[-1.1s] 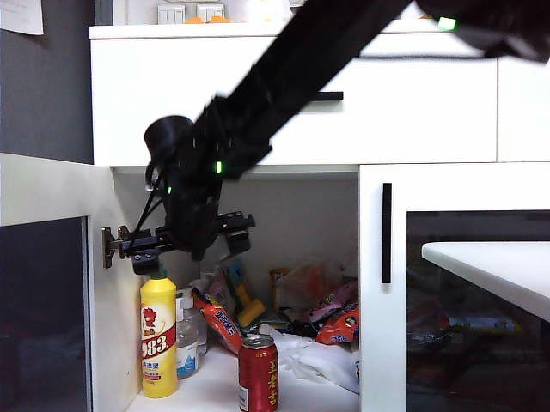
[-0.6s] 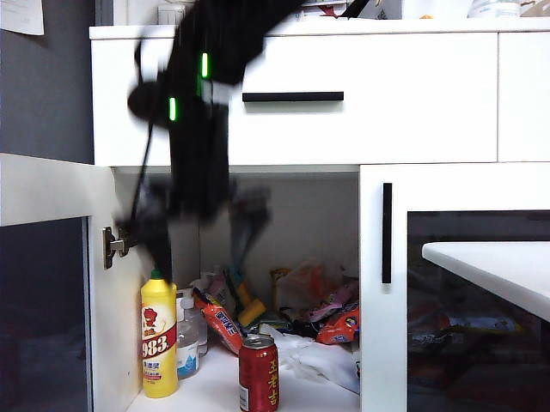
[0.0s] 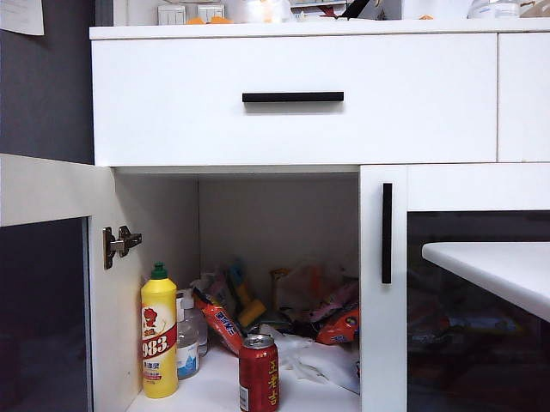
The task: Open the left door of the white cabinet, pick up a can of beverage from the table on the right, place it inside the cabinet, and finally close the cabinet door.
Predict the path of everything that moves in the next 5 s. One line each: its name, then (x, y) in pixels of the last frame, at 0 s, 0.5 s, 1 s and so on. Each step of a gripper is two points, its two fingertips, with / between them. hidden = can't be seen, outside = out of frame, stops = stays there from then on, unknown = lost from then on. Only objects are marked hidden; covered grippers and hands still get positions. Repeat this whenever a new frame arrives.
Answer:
white cabinet door with glass panel: (52, 288) (52, 288) (52, 288) (52, 288) (52, 288) (53, 287) (91, 286) (224, 290) (228, 289) stops
robot's left gripper: outside outside outside outside outside outside (57, 179)/(60, 177) (181, 138)/(183, 137) (235, 187)/(237, 187) (249, 199)/(251, 199) (251, 189)/(253, 189)

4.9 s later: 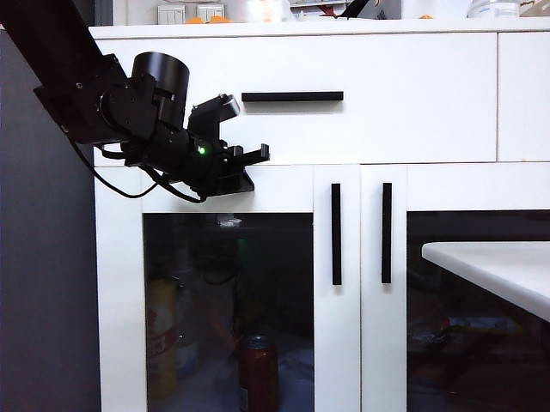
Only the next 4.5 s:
robot's left gripper: (252, 189)/(254, 189) (246, 162)/(249, 161) outside outside outside outside outside outside outside outside
robot's right gripper: outside outside outside outside outside (506, 195)/(508, 196) (528, 209)/(530, 209) (548, 176)/outside outside outside

